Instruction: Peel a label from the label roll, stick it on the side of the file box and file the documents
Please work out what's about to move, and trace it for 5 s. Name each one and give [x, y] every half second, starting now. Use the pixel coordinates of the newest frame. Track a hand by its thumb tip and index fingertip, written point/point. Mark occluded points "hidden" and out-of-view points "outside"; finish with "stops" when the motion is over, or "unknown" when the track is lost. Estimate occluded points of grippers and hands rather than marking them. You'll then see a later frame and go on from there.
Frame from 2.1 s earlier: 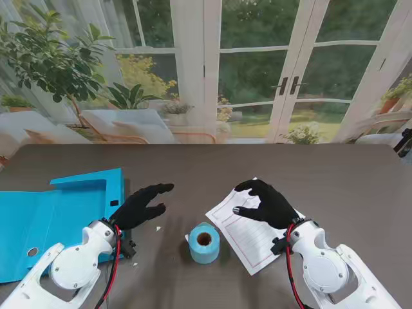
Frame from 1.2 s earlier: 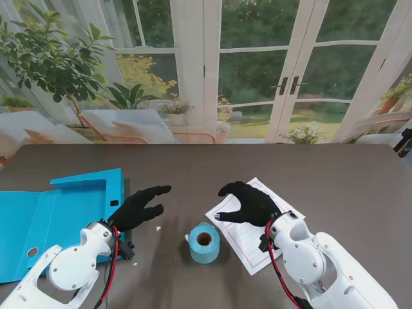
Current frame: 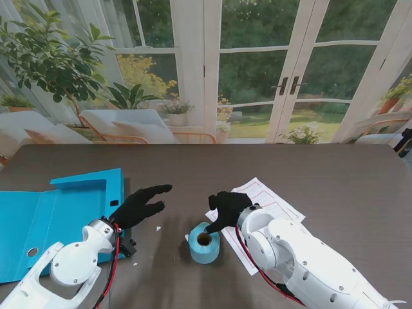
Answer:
blue label roll: [204, 243] [204, 243] [205, 243] [205, 242] [204, 232] [205, 222] [203, 217] stops
white label: [187, 238] [187, 238] [188, 238] [188, 238] [188, 227] [189, 213] [188, 207] [185, 207] [186, 207] stops
left robot hand: [164, 204]/[171, 187] [164, 205]/[172, 188] [163, 205]/[172, 188] [163, 205]/[171, 189] [162, 205]/[172, 191] [166, 205]/[179, 188] [173, 206]/[188, 189] [179, 209]/[194, 196] [182, 211]/[191, 201] stops
right robot hand: [206, 230]/[212, 208] [202, 239]/[210, 214] [202, 241]/[207, 220] [203, 241]/[202, 225] [202, 231]/[204, 213] [205, 219]/[207, 200] [204, 213]/[206, 195] stops

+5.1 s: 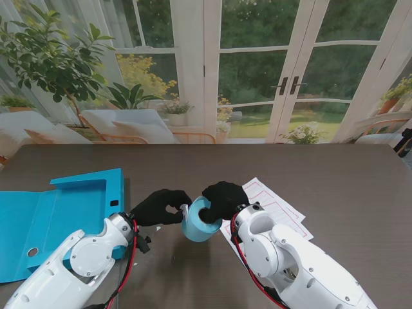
blue label roll: [201, 220] [203, 221] [205, 223] [206, 224] [206, 226] [205, 226] [204, 224] [203, 222] [200, 222] [194, 230] [192, 237]
white label: [185, 211] [187, 211] [188, 214] [189, 219] [189, 223] [187, 225] [183, 226] [176, 226] [158, 220] [152, 213] [153, 212]
left robot hand: [182, 214]/[190, 204] [186, 215]/[192, 205] [188, 217]/[192, 207] [187, 220]/[191, 209] [185, 222]/[189, 211] [183, 224]/[186, 213] [177, 227]/[181, 216] [170, 229]/[175, 220] [156, 225]/[165, 220] [149, 219]/[159, 213] [150, 218]/[160, 212]
right robot hand: [203, 214]/[205, 195] [203, 215]/[206, 196] [203, 217]/[207, 197] [204, 218]/[207, 199] [204, 219]/[207, 200] [204, 219]/[206, 200] [204, 219]/[206, 199] [203, 218]/[206, 199] [200, 218]/[203, 199] [193, 227]/[195, 207] [192, 235]/[192, 214]

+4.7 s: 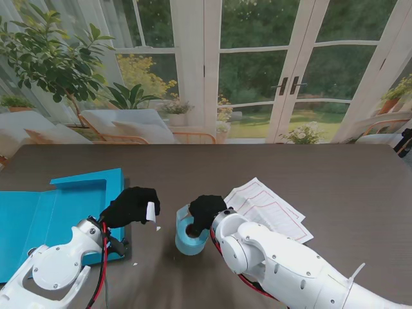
white label: [151, 212] [155, 212] [156, 211] [160, 205] [170, 196] [175, 194] [177, 194] [179, 194] [180, 194] [183, 194] [184, 197]
left robot hand: [148, 218]/[158, 212] [151, 218]/[161, 212] [153, 217]/[162, 211] [157, 211]/[166, 205] [166, 202]/[174, 197] [172, 201]/[179, 195] [173, 202]/[181, 196] [175, 202]/[183, 195] [176, 203]/[182, 194] [179, 205]/[183, 193] [179, 206]/[183, 194]
right robot hand: [191, 231]/[192, 211] [192, 238]/[192, 217] [195, 230]/[194, 214] [191, 215]/[192, 199] [180, 206]/[187, 182] [174, 210]/[186, 182] [172, 208]/[186, 183] [173, 205]/[184, 184] [177, 204]/[183, 187] [183, 201]/[186, 191] [185, 202]/[187, 193]

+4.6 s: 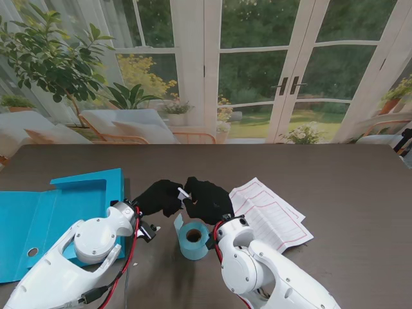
white label: [183, 194] [184, 198] [185, 201] [187, 203] [193, 199] [198, 197] [199, 200] stops
blue file box: [57, 224] [57, 224] [57, 224] [57, 224] [57, 224] [57, 224] [57, 224] [57, 224] [61, 223] [65, 222] [70, 221]
left robot hand: [179, 205]/[183, 192] [179, 206]/[183, 194] [178, 207]/[183, 197] [174, 204]/[179, 194] [148, 185]/[152, 177] [117, 181]/[110, 172] [109, 183]/[96, 179] [115, 182]/[101, 185] [121, 187]/[110, 188] [127, 191]/[118, 191] [133, 196]/[126, 194]
right robot hand: [184, 200]/[186, 191] [185, 202]/[187, 194] [186, 204]/[188, 197] [187, 204]/[189, 197] [194, 199]/[196, 192] [199, 196]/[201, 189] [200, 199]/[202, 192] stops

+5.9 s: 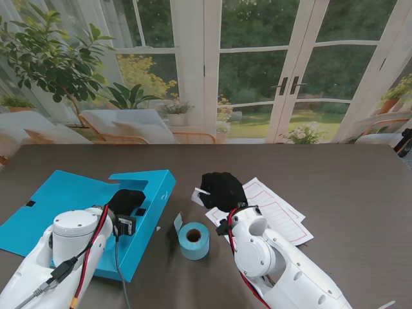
white label: [198, 196] [191, 195] [182, 194] [178, 195] [176, 195] [175, 197] [174, 198] [174, 199] stops
blue file box: [91, 221] [100, 220] [104, 219] [105, 219] stops
left robot hand: [144, 195]/[136, 195] [150, 193]/[144, 193] [151, 191]/[145, 192] [152, 192]/[146, 192] stops
right robot hand: [200, 195]/[202, 188] [192, 194]/[195, 187] [184, 193]/[187, 186] [181, 193]/[184, 187] [179, 193]/[181, 187] [178, 196]/[180, 189] [177, 197]/[179, 190] [177, 198]/[178, 191] [176, 200]/[178, 192] stops

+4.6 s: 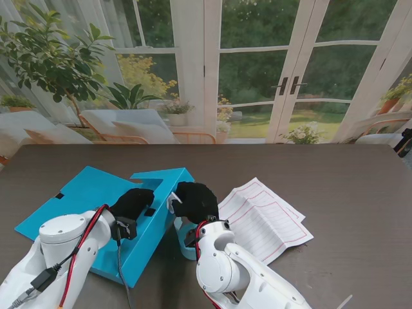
white label: [172, 201] [172, 201] [172, 201] [172, 200] [176, 195] [176, 194] [173, 195] stops
blue file box: [107, 221] [106, 221] [105, 221] [102, 224] [107, 241] [107, 243] [103, 240] [102, 238] [97, 231] [95, 228] [94, 227]
right robot hand: [173, 201]/[177, 193] [174, 202]/[178, 192] [174, 201]/[179, 192] [178, 200]/[181, 191] [179, 199]/[182, 189] [176, 201]/[181, 188] [172, 206]/[178, 189] [171, 207]/[173, 187] [168, 209]/[174, 185] [167, 208]/[175, 187] [167, 208]/[176, 188]

